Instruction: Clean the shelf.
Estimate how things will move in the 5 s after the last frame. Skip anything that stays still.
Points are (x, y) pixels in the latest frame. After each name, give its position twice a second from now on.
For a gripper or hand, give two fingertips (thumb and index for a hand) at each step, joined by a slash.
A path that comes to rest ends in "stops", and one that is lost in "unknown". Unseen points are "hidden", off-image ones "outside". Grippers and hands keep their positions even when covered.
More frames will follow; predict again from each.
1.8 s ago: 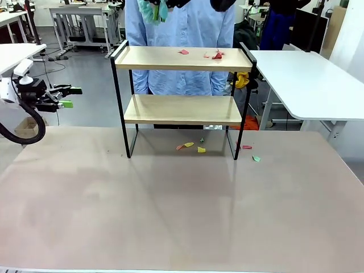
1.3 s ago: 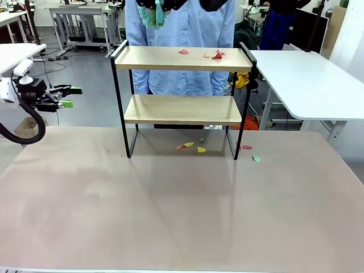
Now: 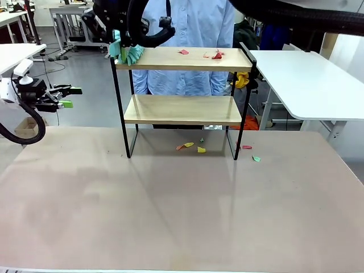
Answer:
turquoise microfiber duster: (126, 47) (127, 49) (155, 49) (206, 51) (229, 50) (245, 46) (220, 30) (198, 53) (228, 138) (250, 194) (257, 204)
pinkish red paper scrap: (184, 52) (184, 52) (184, 52) hidden hidden (231, 117) stops
crumpled red paper scrap: (218, 55) (218, 55) (218, 55) hidden hidden (233, 118) stops
small peach paper scrap: (206, 56) (206, 56) (206, 56) hidden hidden (226, 120) stops
robot's right gripper: (124, 56)/(119, 55) (125, 57)/(120, 56) (153, 61)/(148, 60) (211, 72)/(206, 70) (257, 71)/(252, 70) (260, 69)/(255, 67) (241, 36)/(236, 34) (224, 84)/(221, 83) (280, 157)/(279, 159) (319, 205)/(319, 207) (322, 210)/(322, 213)

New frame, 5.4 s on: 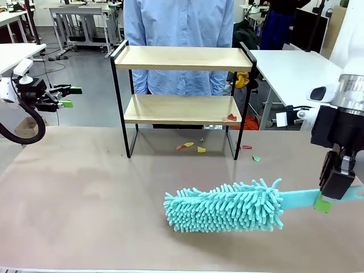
turquoise microfiber duster: (257, 205) (257, 205) (257, 205) (257, 205) (257, 205) (215, 160) (191, 150) (188, 151) (181, 145) (164, 144) (152, 145)
human hand on the right: outside outside (182, 131)/(185, 137) (182, 131)/(185, 137) (183, 131)/(185, 137) (181, 130)/(186, 133) (206, 103)/(208, 114) outside outside outside outside
robot's right gripper: (322, 210)/(322, 213) (322, 210)/(322, 213) (322, 210)/(322, 213) (322, 210)/(322, 213) (322, 210)/(322, 213) (264, 180)/(262, 182) (214, 170)/(211, 172) (210, 172)/(206, 173) (196, 164)/(192, 165) (168, 163)/(164, 163) (145, 160)/(142, 160)

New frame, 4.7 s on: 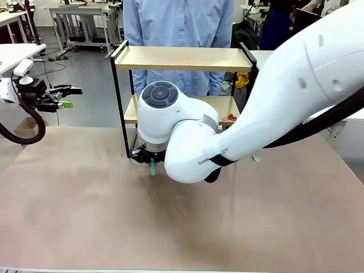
turquoise microfiber duster: (156, 145) (153, 146) (153, 148) (161, 147) (175, 146) (193, 146) (215, 148) (233, 150) (228, 151) (215, 157) (227, 178)
robot's right gripper: (156, 163)/(152, 163) (145, 162)/(141, 162) (145, 167)/(142, 166) (146, 166)/(142, 165) (164, 164)/(161, 163) (193, 171)/(189, 170) (228, 178)/(224, 177) (242, 178)/(238, 178) (239, 174)/(235, 174) (232, 175)/(228, 176) (260, 200)/(256, 201)

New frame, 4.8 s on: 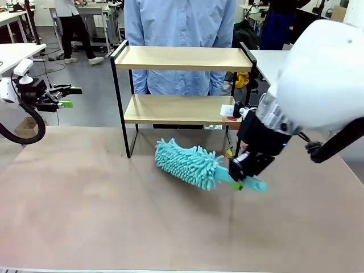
turquoise microfiber duster: (204, 169) (261, 193) (308, 204) (313, 205) (306, 194) (292, 168) (277, 146) (264, 143) (257, 140) (242, 140) (240, 134)
robot's left gripper: (73, 105)/(83, 92) (73, 105)/(83, 92) (73, 105)/(83, 92) (73, 105)/(83, 92) (73, 105)/(83, 92) (73, 105)/(83, 92) (65, 119)/(77, 106) (72, 126)/(83, 113) stops
robot's right gripper: (237, 189)/(234, 189) (327, 213)/(324, 214) outside outside outside outside (346, 149)/(347, 151) (337, 146)/(338, 148) (317, 139)/(319, 142) (296, 139)/(299, 142) (295, 133)/(297, 136)

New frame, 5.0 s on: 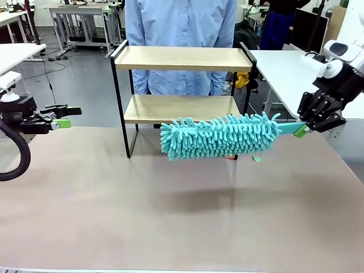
turquoise microfiber duster: (240, 134) (240, 135) (240, 136) (240, 136) (240, 136) (240, 136) (242, 137) (243, 138) (242, 139) stops
robot's left gripper: (70, 124)/(81, 111) (93, 133)/(102, 117) (131, 144)/(136, 125) (154, 154)/(156, 135) (172, 153)/(173, 134) (192, 152)/(192, 133) (204, 152)/(204, 145) stops
robot's right gripper: (295, 133)/(297, 136) (294, 135)/(297, 137) (294, 135)/(297, 137) (294, 135)/(297, 137) (294, 135)/(297, 137) (294, 135)/(297, 137) (295, 135)/(298, 137) (296, 135)/(298, 137) (296, 136)/(298, 138) (293, 126)/(302, 136) (312, 45)/(317, 67)

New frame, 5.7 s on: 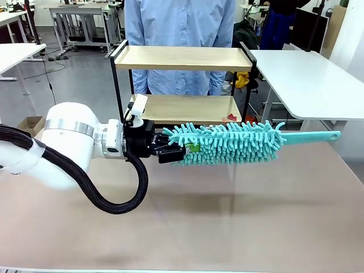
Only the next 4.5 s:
turquoise microfiber duster: (246, 142) (204, 85) (162, 28) (113, 24) (62, 32) (32, 47) (35, 71) (35, 77) stops
robot's left gripper: (203, 151)/(203, 147) (191, 109)/(191, 106) (144, 36)/(144, 34) outside (15, 20)/(10, 19) (25, 59)/(19, 59) (28, 82)/(24, 82) (29, 86)/(25, 86) stops

